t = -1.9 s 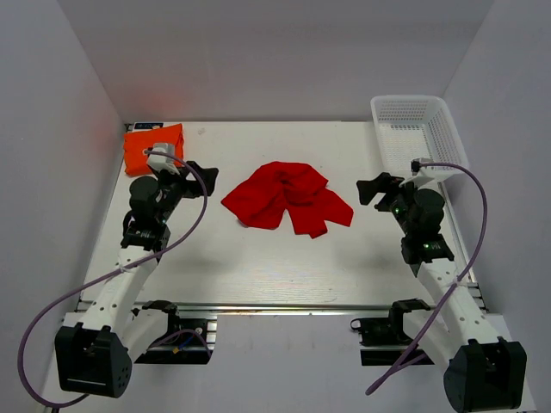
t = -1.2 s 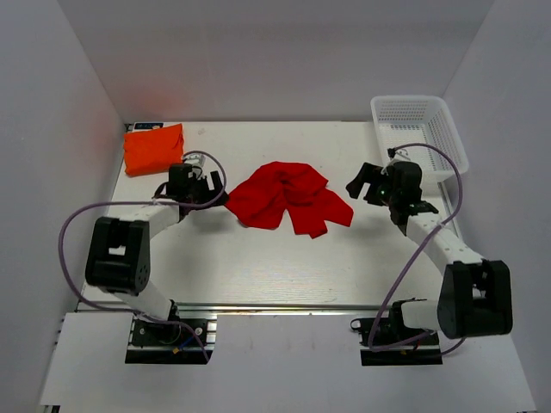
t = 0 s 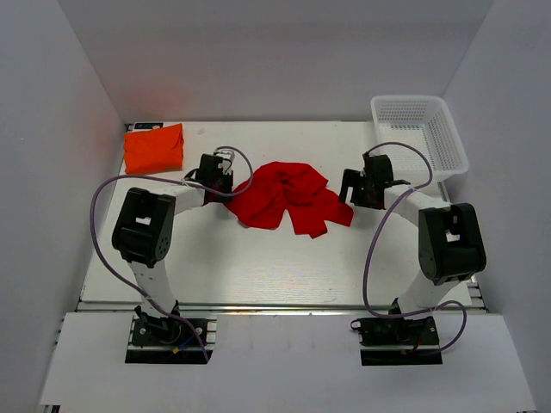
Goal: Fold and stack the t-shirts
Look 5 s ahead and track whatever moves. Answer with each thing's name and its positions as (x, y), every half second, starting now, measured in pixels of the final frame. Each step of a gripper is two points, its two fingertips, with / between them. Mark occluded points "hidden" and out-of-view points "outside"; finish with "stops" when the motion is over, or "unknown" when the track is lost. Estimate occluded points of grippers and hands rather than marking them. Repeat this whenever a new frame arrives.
red t-shirt: (287, 198) (284, 201) (283, 201) (283, 188) (288, 153) (308, 158) (312, 200) (297, 233) (291, 237) (289, 227) (288, 219)
robot's left gripper: (232, 199)/(232, 199) (224, 212)/(224, 212) (224, 200)/(224, 200) (213, 157)/(213, 157) (161, 105)/(161, 105) (108, 82)/(108, 82) (67, 126)/(67, 126) (160, 106)/(160, 106) (216, 156)/(216, 156) (217, 145)/(217, 145) (211, 126)/(222, 128)
robot's right gripper: (339, 200)/(363, 204) (331, 202)/(354, 200) (332, 198)/(334, 197) (344, 164)/(344, 164) (410, 101)/(410, 101) (510, 52)/(510, 52) outside (439, 75)/(439, 75) (351, 130)/(351, 130) (341, 129)/(341, 129) (340, 122)/(340, 122)

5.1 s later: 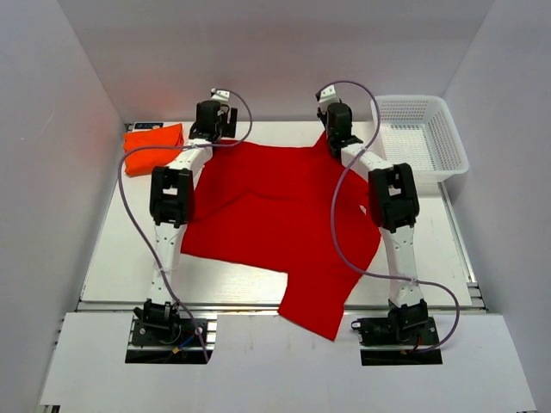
robot's left gripper: (206, 122)/(228, 126) (201, 126)/(225, 128) (214, 210)/(238, 207) (226, 235)/(248, 233) (231, 240)/(255, 239) (202, 191)/(228, 185) (188, 186)/(207, 181) (199, 177)/(199, 177) (197, 168)/(197, 168) (194, 160)/(195, 160) (180, 163)/(203, 157)
robot's right gripper: (335, 118)/(342, 115) (322, 125)/(345, 118) (323, 212)/(347, 213) (331, 219)/(355, 224) (335, 208)/(360, 210) (310, 221)/(332, 215) stops

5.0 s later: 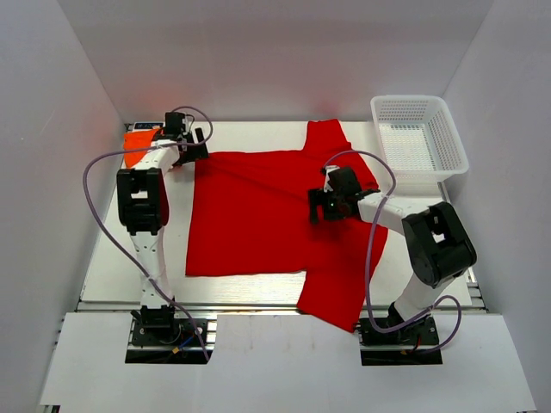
robot's left gripper: (181, 163)/(204, 157) (183, 188)/(207, 179) (222, 218)/(242, 211) (219, 226)/(239, 217) (215, 237)/(236, 227) (213, 203)/(234, 193) (215, 168)/(236, 161) (210, 156)/(231, 149) (212, 148)/(232, 141) (204, 165)/(226, 158) (183, 267)/(206, 251)
robot's right gripper: (310, 219)/(332, 215) (320, 201)/(345, 201) (305, 174)/(328, 174) (316, 159)/(337, 163) (319, 154)/(339, 160) (316, 158)/(337, 161) (330, 160)/(354, 163) (338, 199)/(362, 204) (340, 196)/(363, 200) (336, 187)/(361, 189) (338, 269)/(364, 271)

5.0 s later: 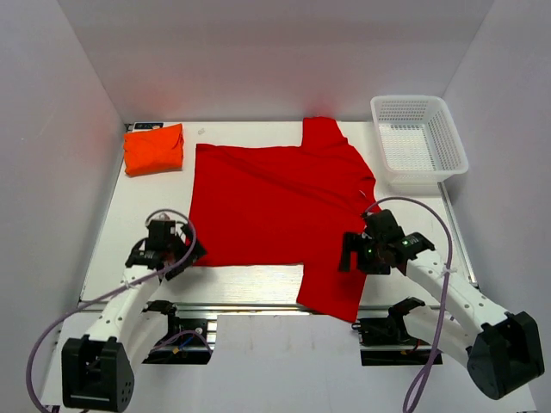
red t-shirt: (288, 213) (288, 214) (288, 215) (287, 216) (286, 216) (285, 216) (286, 213) (284, 200) (283, 192) stops
robot's left gripper: (184, 268)/(206, 252) (189, 262)/(200, 253) (194, 265)/(194, 265) (193, 268)/(193, 268) (192, 264)/(192, 264) (188, 260)/(188, 260) (189, 249)/(189, 249) (191, 228)/(191, 228) (189, 213)/(189, 213) (190, 210)/(190, 210) (173, 213)/(188, 192)
robot's right gripper: (338, 269)/(364, 271) (331, 299)/(355, 298) (328, 308)/(353, 302) (338, 313)/(339, 313) (333, 298)/(333, 298) (345, 300)/(345, 300) (345, 272)/(345, 272) (337, 224)/(337, 224) (340, 194)/(340, 194) (338, 182)/(338, 182) (333, 166)/(344, 168)

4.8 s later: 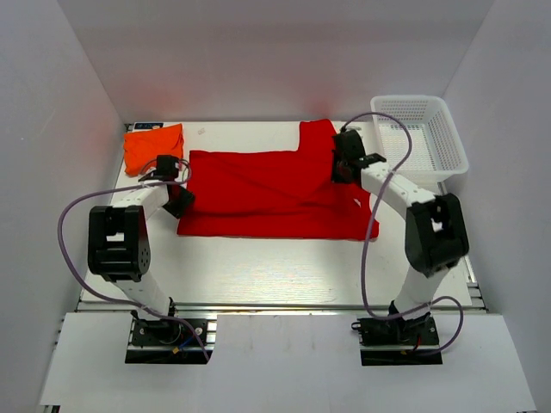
red t-shirt: (283, 189) (283, 189) (283, 189) (283, 189) (283, 189) (282, 189) (281, 190) (283, 200) (290, 230) stops
robot's left gripper: (183, 214)/(191, 204) (171, 208)/(188, 188) (197, 212)/(217, 198) (195, 220)/(217, 207) (194, 220)/(216, 207) (194, 220)/(215, 207) (191, 224)/(213, 211) (191, 230)/(213, 217) (191, 268)/(212, 252) (186, 208)/(208, 194) (185, 191)/(206, 180)
robot's right gripper: (338, 177)/(339, 177) (327, 173)/(351, 177) (318, 205)/(337, 209) (316, 202)/(325, 204) (314, 185)/(314, 185) (298, 161)/(306, 162) (314, 189)/(336, 192) (337, 216)/(357, 227) (343, 247)/(364, 258) (337, 192)/(360, 195) (328, 161)/(350, 161)

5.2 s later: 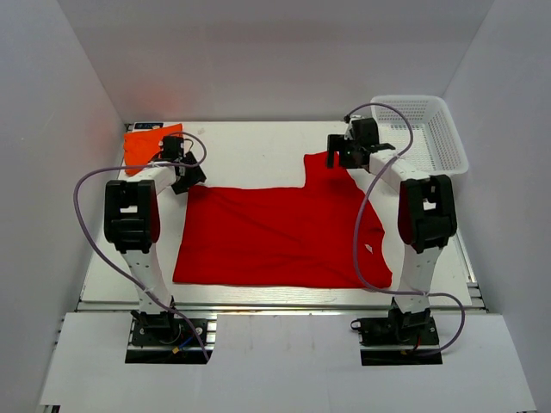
red t-shirt: (290, 231) (290, 231) (290, 231) (290, 231) (289, 233) (285, 240) (283, 248) stops
robot's left gripper: (188, 189)/(203, 181) (196, 187)/(196, 187) (198, 189)/(198, 189) (199, 190)/(199, 190) (198, 196)/(198, 196) (190, 206)/(190, 206) (181, 208)/(181, 208) (181, 218)/(181, 218) (155, 241)/(177, 222) (193, 217)/(215, 205) (203, 236)/(225, 225)
robot's right gripper: (327, 163)/(349, 163) (325, 150)/(346, 150) (327, 154)/(340, 154) (329, 152)/(329, 152) (338, 159)/(338, 159) (366, 187)/(366, 187) (386, 214)/(386, 214) (387, 233)/(387, 233) (387, 244)/(410, 263) (348, 237)/(371, 248) (335, 235)/(355, 246)

